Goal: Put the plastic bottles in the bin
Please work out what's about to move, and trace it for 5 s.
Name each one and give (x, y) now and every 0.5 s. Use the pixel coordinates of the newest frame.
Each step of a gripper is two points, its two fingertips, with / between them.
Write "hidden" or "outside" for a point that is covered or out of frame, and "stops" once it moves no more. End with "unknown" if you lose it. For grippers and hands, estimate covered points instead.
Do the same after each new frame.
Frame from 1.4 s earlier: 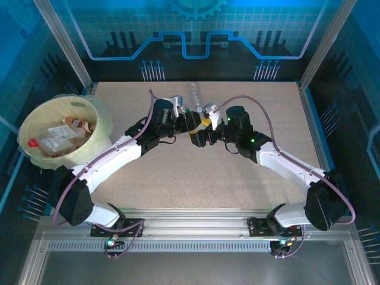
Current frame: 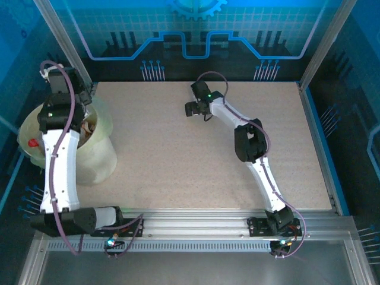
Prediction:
clear plastic bottle with white cap: hidden hidden hidden (190, 98) (190, 99) (189, 101) (192, 98) (193, 106) (176, 106) (150, 96) hidden
plastic bottle with green and white label: (81, 108) hidden hidden hidden hidden (68, 115) stops
robot's left gripper: (58, 98)/(77, 90) (65, 107)/(91, 97) (78, 107)/(104, 97) (117, 105)/(139, 100) (141, 106)/(159, 98) (141, 107)/(159, 99) (147, 119)/(163, 111) (171, 114)/(182, 110) (178, 110)/(188, 108) (144, 90)/(157, 89) (47, 102)/(65, 93)
robot's right gripper: (190, 112)/(207, 109) (195, 115)/(206, 114) (198, 115)/(203, 114) (195, 119)/(203, 117) (186, 103)/(195, 88) (188, 109)/(193, 95) (191, 113)/(196, 104) (196, 113)/(203, 108) (182, 125)/(186, 122) (194, 117)/(208, 108) (229, 109)/(249, 107)

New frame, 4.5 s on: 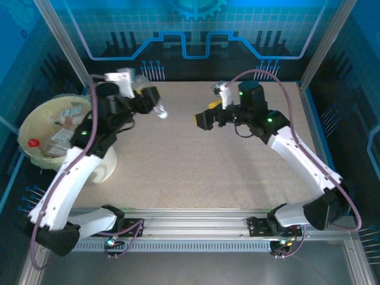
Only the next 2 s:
clear plastic bottle with white cap: (150, 96) hidden hidden hidden (72, 133)
robot's left gripper: (142, 90)/(155, 88) (47, 102)/(65, 93) (59, 108)/(87, 95) (130, 118)/(147, 116) (129, 139)/(148, 138)
robot's right gripper: (195, 117)/(209, 107) (229, 109)/(250, 107) (243, 109)/(266, 109) (265, 138)/(287, 141) (251, 134)/(270, 132)

